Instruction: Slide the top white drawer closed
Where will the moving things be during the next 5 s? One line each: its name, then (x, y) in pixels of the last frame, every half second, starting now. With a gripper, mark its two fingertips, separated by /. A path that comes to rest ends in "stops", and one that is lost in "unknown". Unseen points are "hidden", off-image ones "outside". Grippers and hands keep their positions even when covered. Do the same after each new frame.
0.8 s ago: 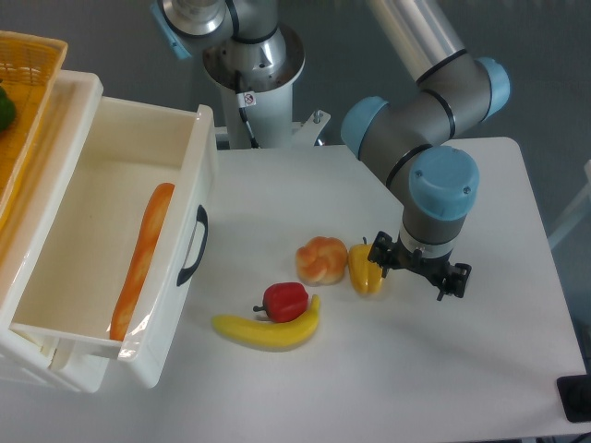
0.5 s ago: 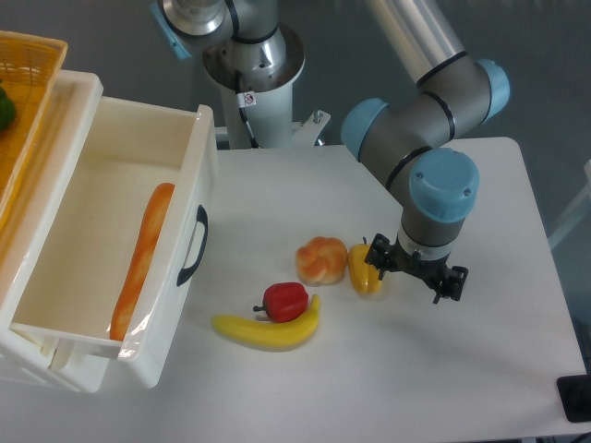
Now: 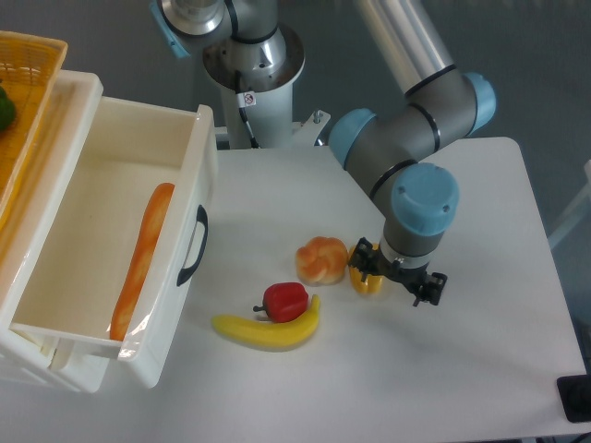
white drawer with black handle: (118, 238) (118, 238) (118, 238) (118, 238) (118, 238) (102, 233) (85, 229) (68, 224) (45, 220) (35, 219) (35, 219)
long orange baguette: (142, 261) (142, 261) (142, 261) (142, 261) (142, 261) (121, 256) (100, 251) (78, 246) hidden hidden hidden
gripper: (418, 300)/(370, 278) (383, 305)/(339, 287) (344, 305)/(343, 305) (247, 298)/(247, 298) (216, 252)/(216, 252) (209, 248)/(209, 248) (185, 242)/(185, 242) (149, 233)/(149, 233) (120, 228)/(120, 228) (110, 226)/(110, 226) (224, 252)/(170, 232)

